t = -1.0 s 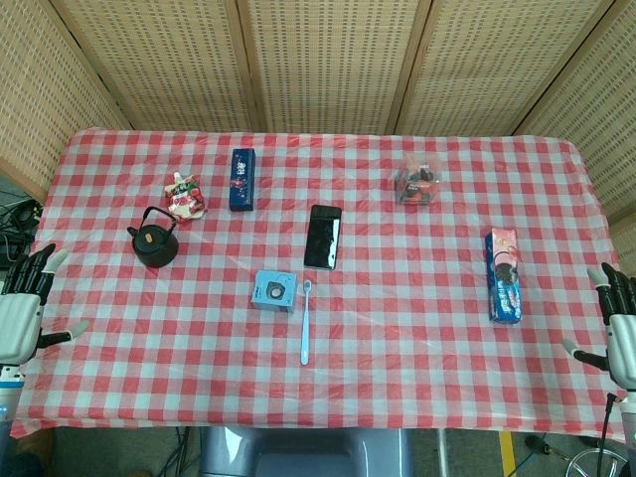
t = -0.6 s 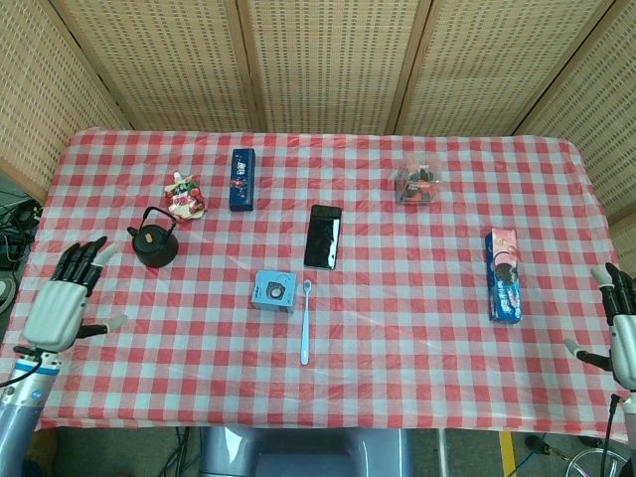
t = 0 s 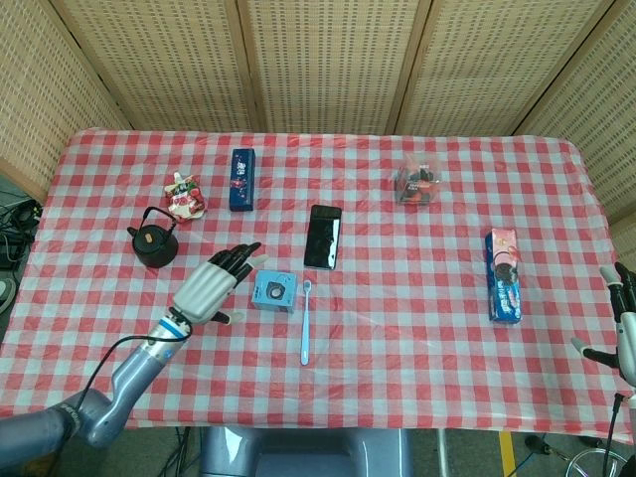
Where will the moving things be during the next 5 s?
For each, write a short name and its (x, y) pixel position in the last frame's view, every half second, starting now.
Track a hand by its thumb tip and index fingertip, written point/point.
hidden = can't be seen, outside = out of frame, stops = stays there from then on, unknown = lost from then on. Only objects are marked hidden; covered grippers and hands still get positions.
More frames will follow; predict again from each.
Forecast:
light blue speaker box: (274, 291) (276, 290) (273, 292) (264, 318) (266, 328) (271, 309) (271, 309) (271, 309) (265, 305) (263, 316) (264, 323)
left robot hand: (243, 316)/(267, 256) (262, 305)/(278, 262) (260, 309)/(268, 283) (251, 328)/(261, 302) (253, 333)/(274, 288) (259, 316)/(289, 251) (252, 340)/(288, 281) (259, 334)/(287, 278) (254, 323)/(274, 282) (252, 328)/(271, 291) (254, 331)/(275, 293)
right robot hand: (572, 340)/(603, 264) (573, 338)/(601, 266) (571, 338)/(599, 266) (569, 338)/(596, 267) (569, 338)/(596, 267) (568, 338)/(596, 266) (566, 339)/(592, 267) (567, 338)/(594, 267) (566, 338)/(591, 268) stops

